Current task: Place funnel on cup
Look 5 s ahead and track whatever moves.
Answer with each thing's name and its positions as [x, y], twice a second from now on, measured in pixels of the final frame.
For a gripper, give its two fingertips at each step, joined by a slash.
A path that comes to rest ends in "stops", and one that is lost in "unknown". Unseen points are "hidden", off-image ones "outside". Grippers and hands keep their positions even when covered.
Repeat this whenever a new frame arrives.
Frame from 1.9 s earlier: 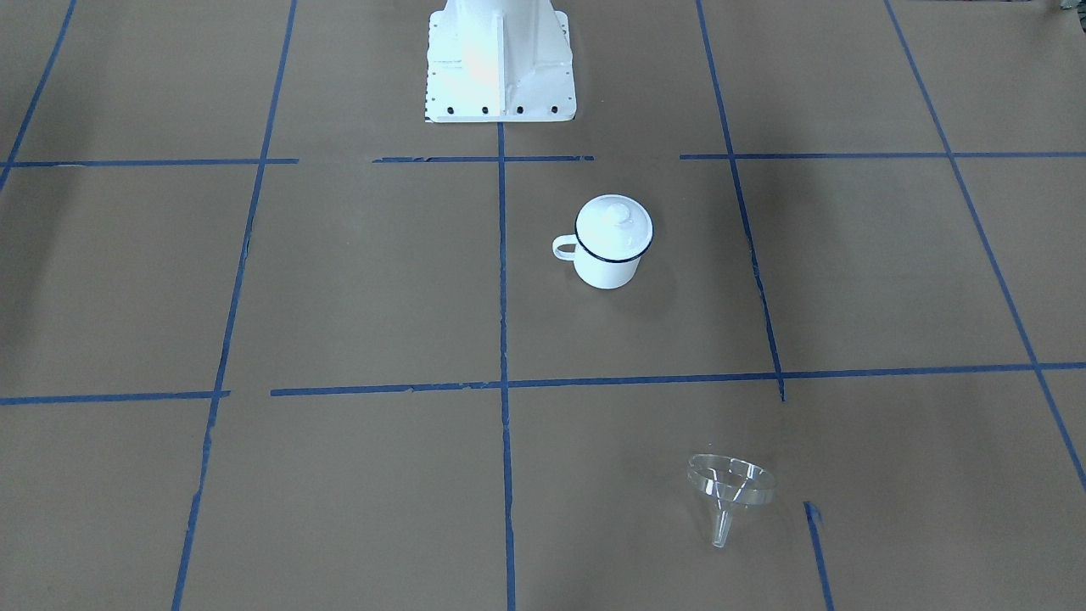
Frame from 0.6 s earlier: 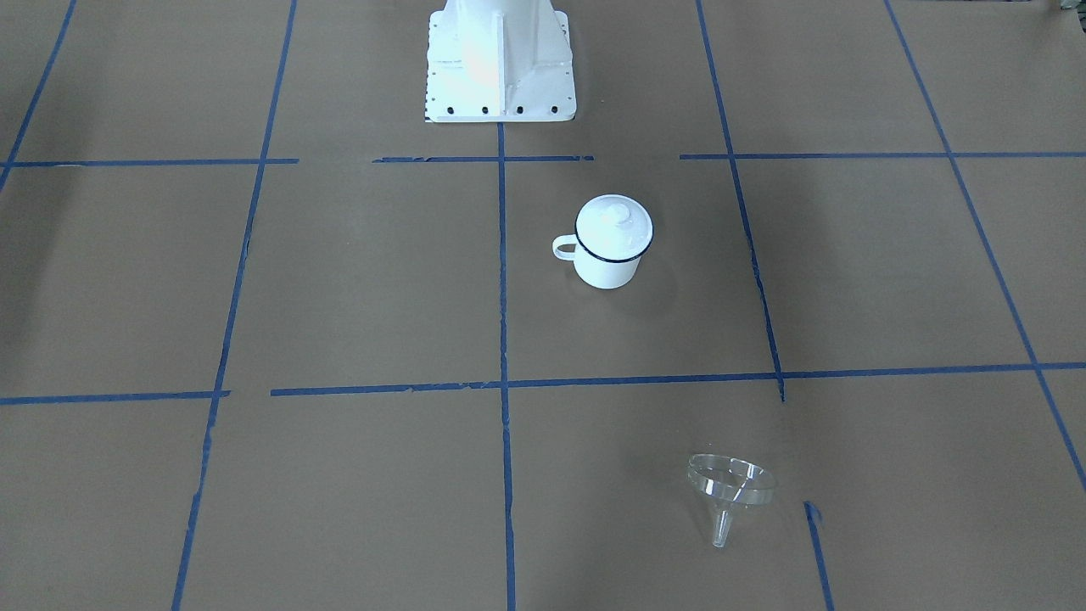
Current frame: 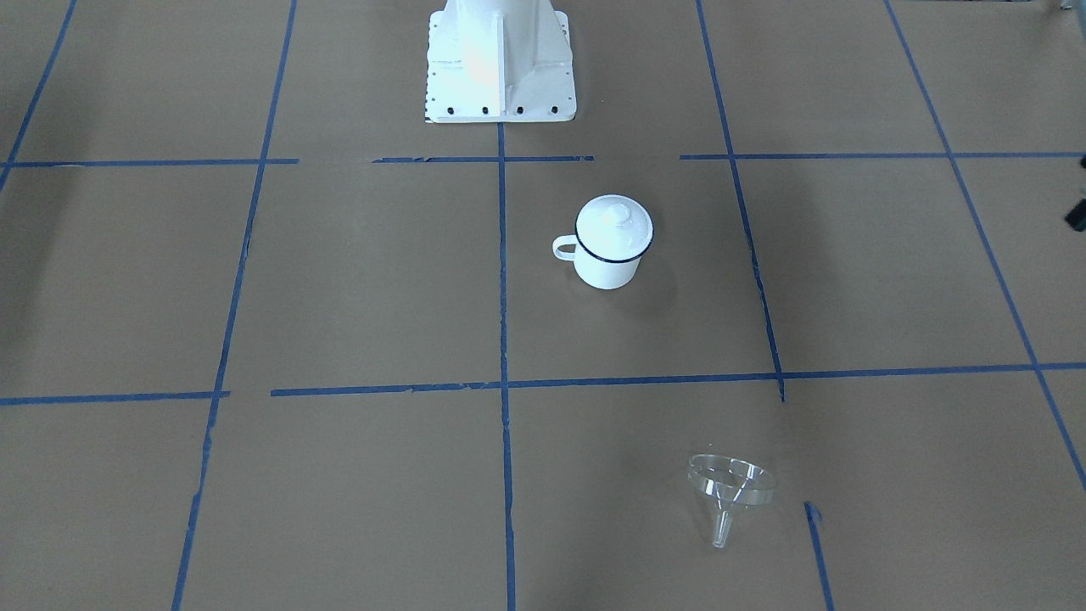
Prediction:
robot's left gripper: outside/[1080, 227] [883, 243]/[815, 221] [717, 225]/[650, 221] [651, 208]/[588, 215] [643, 209]/[582, 217] [646, 210]/[585, 218] [646, 211]/[586, 219] [642, 214]/[589, 221] [644, 217]/[592, 224] [634, 220]/[603, 224] [628, 218]/[604, 220]

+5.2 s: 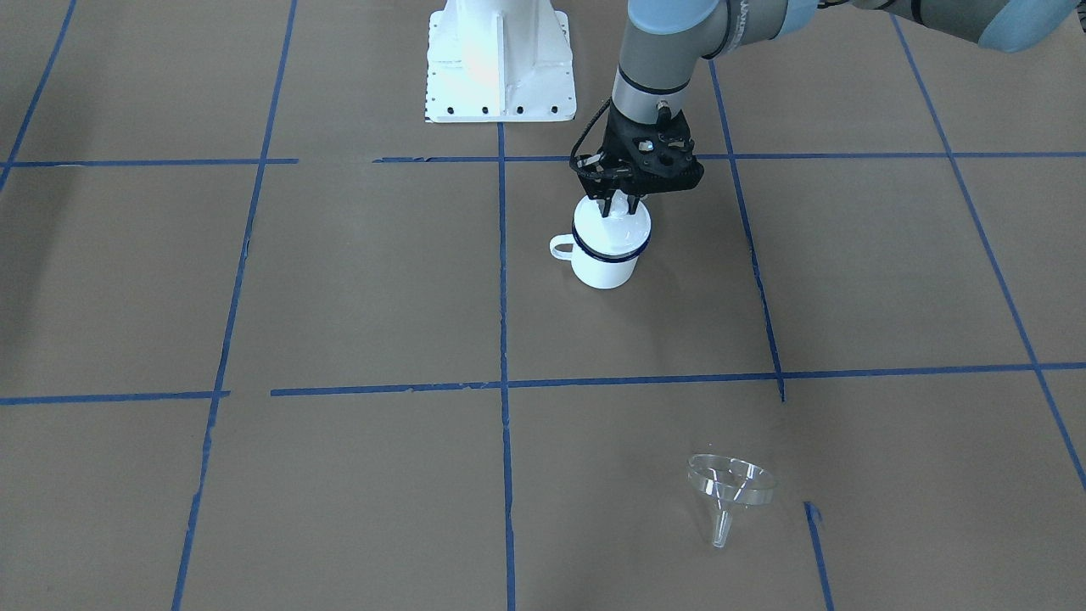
white round lid with knob: [613, 222] [649, 237] [686, 251] [719, 265] [714, 266] stops
robot's left gripper: [629, 212]/[606, 215] [697, 177]/[671, 178] [752, 206]/[727, 205] [736, 260]/[714, 258] [727, 262]/[706, 260] [729, 260]/[698, 258] [742, 256]/[683, 258] [728, 318]/[694, 337] [704, 421]/[702, 452] [728, 453]/[737, 486] [741, 480]/[755, 514]

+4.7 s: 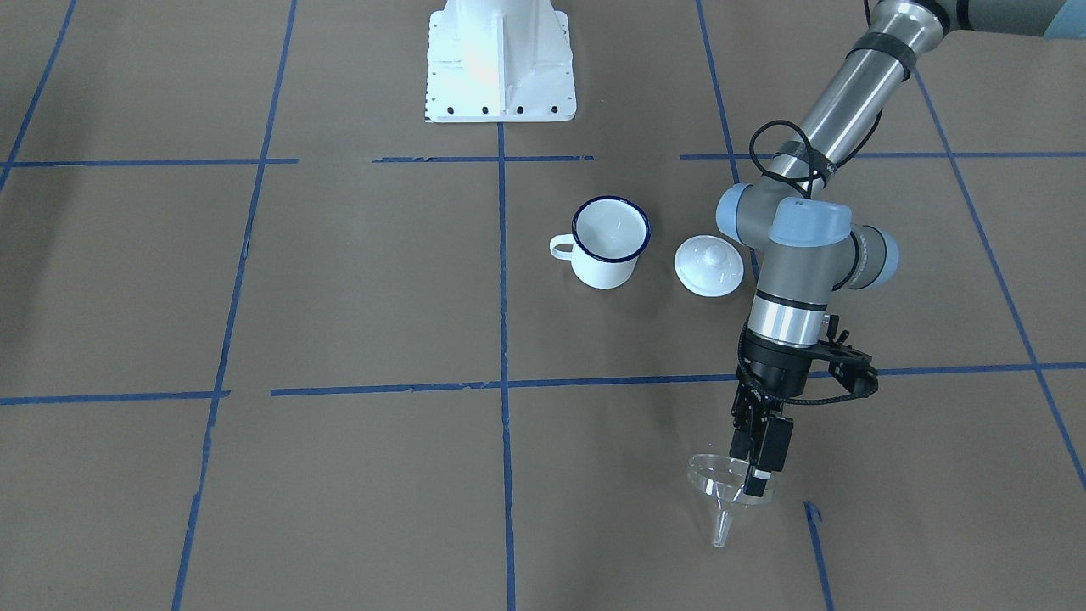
clear funnel: [728, 491] [727, 495] [727, 500] [722, 501] [677, 460] [642, 348] [633, 237] [646, 177] [636, 191] [625, 205] [616, 218]
robot's left gripper: [738, 463]/[750, 496] [739, 485]/[753, 518] [738, 494]/[749, 520] [738, 510]/[739, 511] [705, 482]/[705, 483] [631, 342]/[631, 342] [602, 213]/[601, 214] [609, 181]/[607, 181] [600, 206]/[599, 207] [585, 224]/[583, 225] [582, 221]/[580, 222]

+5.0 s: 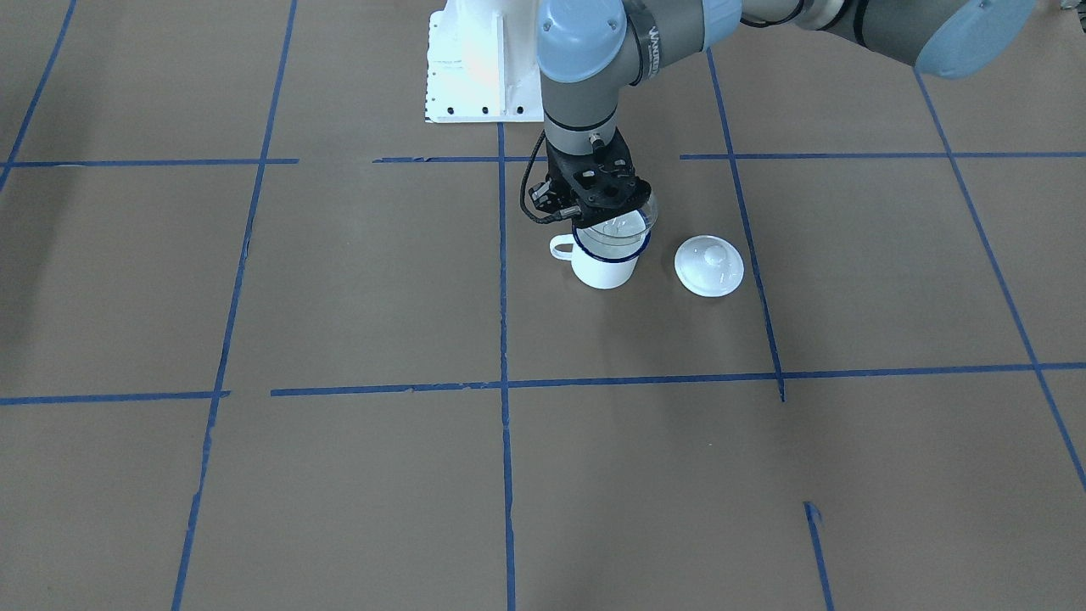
robot's left gripper: [582, 221]/[580, 222] [579, 230]/[578, 230] [584, 235]/[582, 235] [592, 232]/[576, 237] [623, 205]/[559, 216] [768, 216]/[698, 211] [996, 242]/[924, 235] outside outside outside outside

